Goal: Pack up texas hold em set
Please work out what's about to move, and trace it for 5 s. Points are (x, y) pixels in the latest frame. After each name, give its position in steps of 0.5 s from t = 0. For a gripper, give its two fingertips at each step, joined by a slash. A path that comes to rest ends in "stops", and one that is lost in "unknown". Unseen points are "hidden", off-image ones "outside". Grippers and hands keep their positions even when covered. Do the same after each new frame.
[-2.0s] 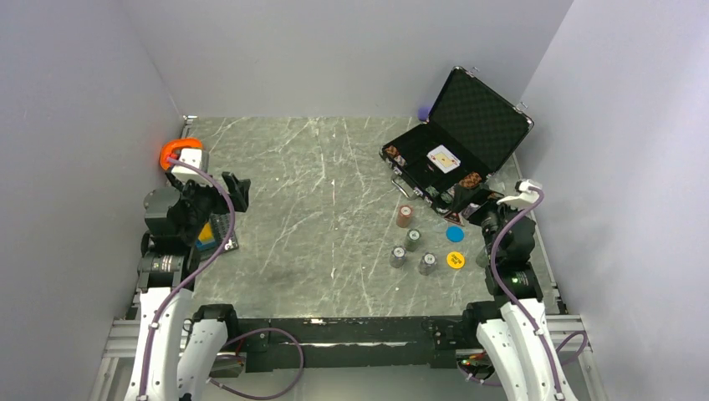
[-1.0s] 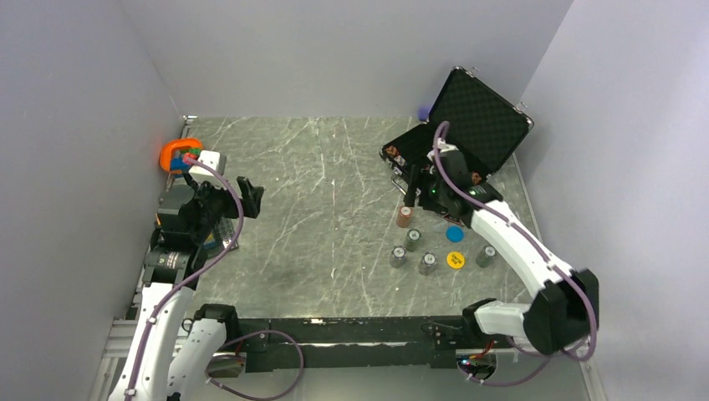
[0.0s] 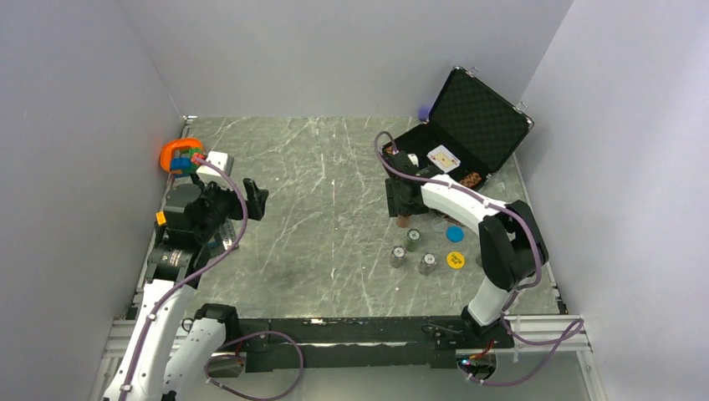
red poker chip stack: (404, 216) hidden hidden hidden hidden hidden (444, 182) stops
robot's right gripper: (397, 214)/(415, 212) (399, 214)/(411, 212) (411, 173)/(423, 170) (436, 169)/(448, 166) (441, 169)/(452, 165) (446, 175)/(457, 171) (439, 171)/(466, 166) (450, 159)/(474, 160) (434, 174)/(456, 177) (427, 179)/(448, 181) (423, 182)/(448, 181)

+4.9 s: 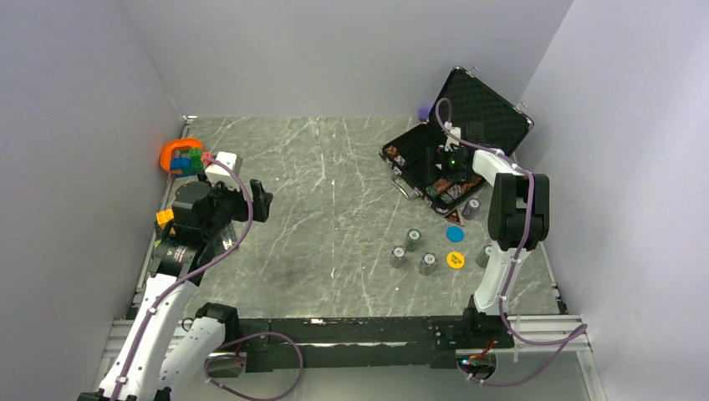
robot's right gripper: (423, 182)/(448, 181) (427, 158)/(457, 154) (418, 200)/(446, 199) (412, 205)/(439, 205) (414, 201)/(441, 202) (414, 205)/(441, 204) (422, 196)/(449, 195) (422, 196)/(449, 196) (415, 191)/(443, 189) (406, 192)/(434, 189) (403, 229)/(431, 225)

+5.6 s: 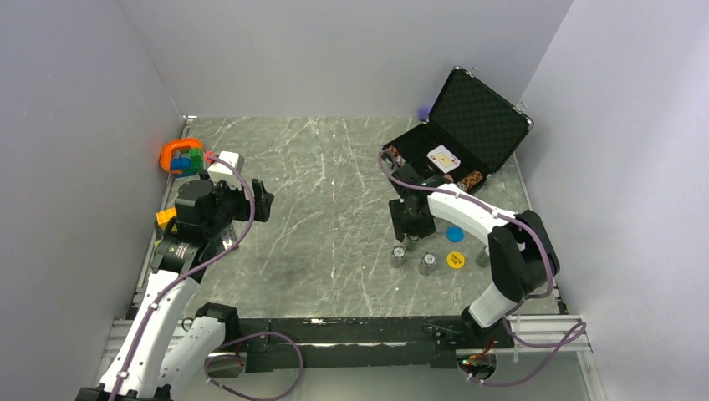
green poker chip stack: (412, 239) hidden hidden hidden hidden hidden hidden (459, 172) stops
robot's right gripper: (402, 239)/(419, 236) (408, 222)/(421, 220) (460, 161)/(472, 167) (462, 163)/(472, 168) (461, 162)/(471, 166) (462, 164)/(473, 168) (455, 161)/(481, 169) (448, 143)/(477, 149) (420, 167)/(450, 170) (385, 228)/(414, 223) (386, 252)/(410, 243)

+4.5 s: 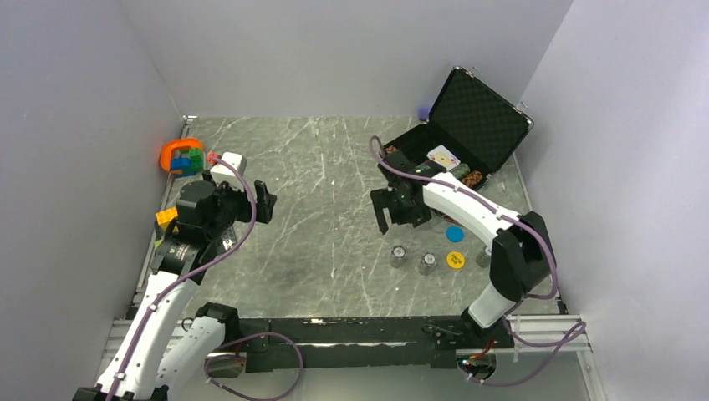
gray poker chip stack: (398, 257) (398, 257) (398, 257) hidden hidden hidden hidden hidden hidden (417, 151) (417, 151)
robot's right gripper: (384, 231)/(413, 225) (387, 252)/(410, 243) (392, 259)/(408, 252) (394, 258)/(406, 253) (403, 178)/(416, 177) (413, 144)/(424, 144) (420, 142)/(430, 143) (418, 142)/(428, 142) (409, 141)/(434, 140) (410, 132)/(436, 132) (403, 140)/(428, 139)

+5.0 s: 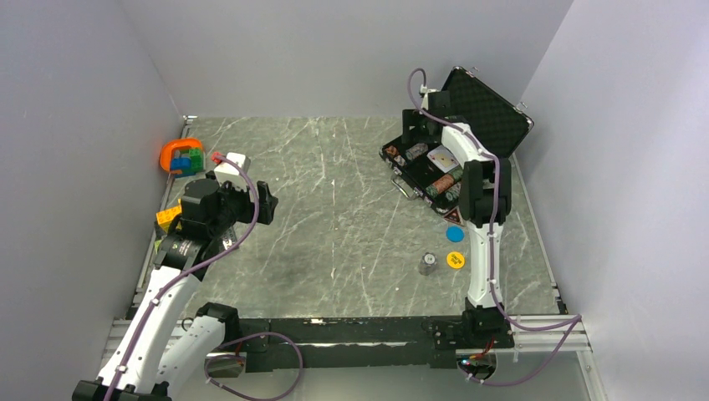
robot's right gripper: (403, 140)/(428, 140) (398, 152)/(421, 150) (399, 153)/(421, 150) (401, 149)/(425, 149) (410, 147)/(427, 147) (408, 150)/(420, 150) (405, 153)/(419, 152) (410, 142)/(435, 141) (419, 195)/(449, 200) (412, 256)/(442, 256) (419, 261)/(438, 262)

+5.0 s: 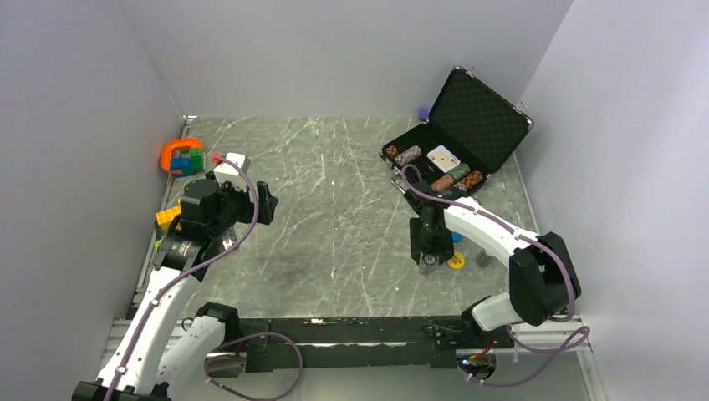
gray poker chip stack: (428, 264) (427, 259) hidden hidden hidden hidden hidden hidden (427, 144) stops
robot's right gripper: (419, 262)/(439, 262) (421, 254)/(435, 254) (420, 159)/(433, 164) (424, 136)/(434, 141) (423, 138)/(433, 142) (424, 137)/(434, 141) (427, 138)/(437, 141) (419, 119)/(443, 126) (417, 120)/(442, 124) (411, 136)/(436, 138) (410, 138)/(434, 137)

